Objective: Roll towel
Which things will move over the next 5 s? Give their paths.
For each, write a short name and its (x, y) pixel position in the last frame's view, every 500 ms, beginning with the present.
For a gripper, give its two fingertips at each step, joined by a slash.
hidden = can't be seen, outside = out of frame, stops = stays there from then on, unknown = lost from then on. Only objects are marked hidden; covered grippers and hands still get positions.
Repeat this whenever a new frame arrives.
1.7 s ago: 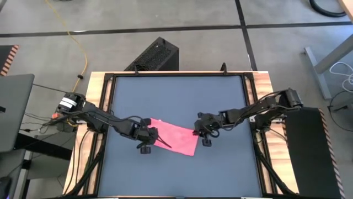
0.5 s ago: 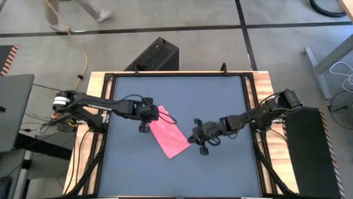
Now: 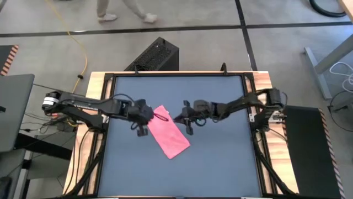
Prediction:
pink towel: (167, 132) (166, 132) (165, 132) (166, 132) (165, 134) (164, 137) (164, 137) (163, 138) (164, 138) (164, 140) (161, 144)
robot's left gripper: (152, 120)/(152, 121) (168, 143)/(168, 144) (162, 144)/(162, 145) (158, 143)/(158, 144) (154, 147)/(154, 148) (150, 158)/(150, 159) (150, 160)/(150, 162) (152, 160)/(149, 166) (152, 160)/(150, 166) (151, 160)/(151, 160) (149, 169)/(149, 169)
robot's right gripper: (173, 121)/(173, 119) (160, 110)/(160, 108) (166, 111)/(166, 111) (175, 115)/(175, 114) (173, 117)/(173, 115) (176, 155)/(176, 153) (171, 168)/(170, 164) (172, 169)/(170, 162) (173, 165)/(171, 159) (173, 162)/(173, 162) (173, 169)/(173, 169)

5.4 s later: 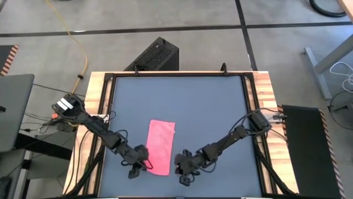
robot's left gripper: (147, 170)/(147, 170) (147, 167)/(147, 167) (146, 166)/(146, 166) (146, 166)/(146, 166) (145, 167)/(145, 167) (144, 168)/(143, 171) (144, 168)/(142, 171) (144, 175)/(142, 179) (141, 172)/(139, 175) (145, 175)/(143, 177) (144, 176)/(144, 176)
robot's right gripper: (174, 172)/(175, 170) (171, 178)/(169, 174) (168, 175)/(165, 167) (164, 178)/(162, 169) (164, 173)/(164, 172) (163, 176)/(163, 175) (164, 179)/(165, 179) (166, 179)/(166, 179) (166, 178)/(166, 178) (166, 178)/(166, 178) (169, 181)/(169, 180)

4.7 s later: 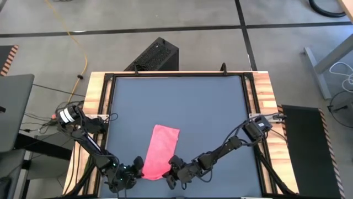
robot's left gripper: (144, 175)/(144, 176) (145, 178)/(145, 178) (142, 177)/(142, 177) (142, 183)/(142, 183) (147, 180)/(143, 184) (149, 185)/(145, 189) (149, 183)/(148, 185) (150, 182)/(150, 182) (150, 179)/(150, 179) (151, 176)/(151, 176) (151, 176)/(151, 176)
robot's right gripper: (167, 179)/(167, 179) (170, 181)/(170, 181) (172, 183)/(173, 183) (173, 182)/(173, 182) (172, 182)/(173, 182) (172, 182)/(172, 182) (172, 182)/(172, 182) (173, 183)/(173, 182) (174, 185)/(175, 184) (173, 185)/(175, 183) (180, 182)/(181, 178)

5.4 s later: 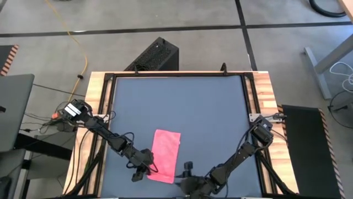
robot's right gripper: (175, 184)/(175, 177) (169, 185)/(168, 178) (169, 183)/(168, 176) (170, 179)/(170, 178) (172, 183)/(172, 183) (174, 185)/(175, 185) (175, 187)/(175, 186) (177, 191)/(178, 185) (174, 193)/(172, 186) (172, 190)/(169, 183) (172, 186)/(168, 181)

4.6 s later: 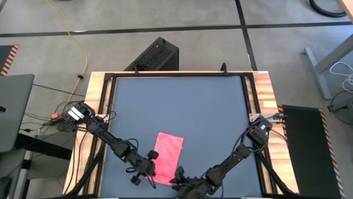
pink towel: (165, 158) (165, 158) (164, 159) (163, 160) (171, 168) (171, 168) (172, 168) (172, 169) (166, 159) (162, 153) (163, 152)
robot's left gripper: (153, 175)/(153, 175) (152, 175)/(152, 175) (152, 177)/(152, 177) (151, 179)/(151, 179) (152, 178)/(152, 178) (159, 171)/(159, 171) (176, 157)/(176, 157) (170, 146)/(170, 146) (161, 140)/(161, 140) (154, 134)/(154, 134) (156, 157)/(156, 157)
robot's right gripper: (172, 189)/(169, 183) (172, 186)/(168, 181) (171, 183)/(171, 183) (173, 187)/(173, 187) (180, 192)/(180, 192) (183, 195)/(183, 194) (182, 193)/(182, 193) (181, 191)/(181, 191) (179, 176)/(179, 176) (180, 167)/(180, 167) (179, 165)/(179, 165)

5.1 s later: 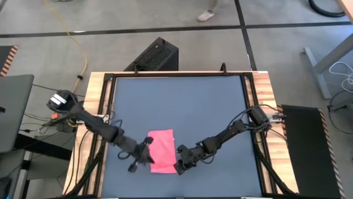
robot's left gripper: (155, 163)/(155, 163) (160, 173)/(158, 176) (157, 165)/(154, 173) (157, 167)/(155, 174) (156, 172)/(156, 173) (154, 174)/(154, 174) (150, 170)/(150, 170) (149, 168)/(149, 168) stops
robot's right gripper: (178, 165)/(178, 164) (178, 165)/(178, 164) (178, 166)/(179, 165) (178, 165)/(178, 165) (178, 165)/(178, 164) (179, 167)/(180, 165) (178, 164)/(178, 161) (170, 174)/(168, 171) (169, 173)/(167, 166) (168, 170)/(167, 166) (169, 170)/(169, 170)

